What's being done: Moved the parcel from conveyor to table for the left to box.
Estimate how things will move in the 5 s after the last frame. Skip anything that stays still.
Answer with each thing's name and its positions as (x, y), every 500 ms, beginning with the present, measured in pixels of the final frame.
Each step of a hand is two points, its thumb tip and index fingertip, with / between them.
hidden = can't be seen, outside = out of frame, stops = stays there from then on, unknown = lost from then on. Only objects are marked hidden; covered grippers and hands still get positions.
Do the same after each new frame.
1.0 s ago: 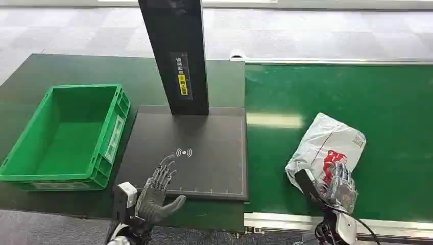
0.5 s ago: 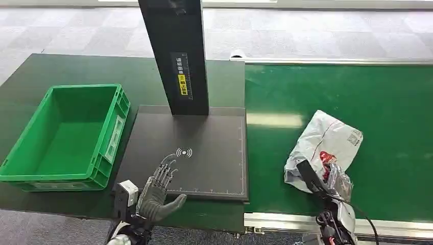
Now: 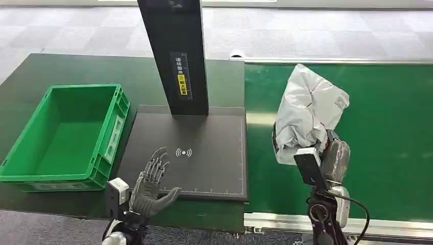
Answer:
white plastic parcel with red print: (309, 114) (256, 117) (224, 131) (212, 156) (210, 176) (210, 176) (210, 176) (210, 175) (156, 132) (87, 100) (58, 112)
left robot hand: (179, 189)/(164, 148) (170, 181)/(155, 143) (166, 179)/(151, 140) (166, 179)/(150, 141) (175, 184)/(163, 147) (197, 195)/(195, 157) (213, 198)/(218, 165) (218, 190)/(226, 173) (166, 154)/(172, 140) (112, 109)/(110, 97) (96, 107)/(85, 97)
right robot hand: (318, 144)/(327, 133) (271, 154)/(283, 130) (243, 157)/(253, 128) (230, 161)/(245, 122) (239, 165)/(264, 120) (267, 164)/(298, 119) (287, 165)/(323, 119) (294, 168)/(334, 122) (301, 169)/(343, 125) (305, 167)/(349, 125) (303, 165)/(344, 125)

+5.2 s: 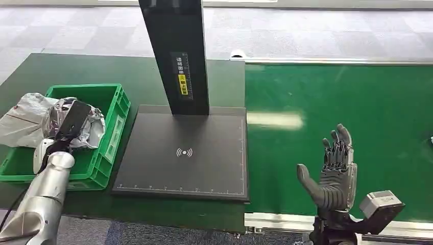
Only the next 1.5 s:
left robot hand: (93, 116)/(79, 106) (108, 112)/(76, 81) (132, 136)/(109, 98) (181, 191)/(165, 149)
right robot hand: (300, 165)/(340, 125) (295, 167)/(332, 127) (293, 170)/(330, 132) (290, 177)/(325, 144)

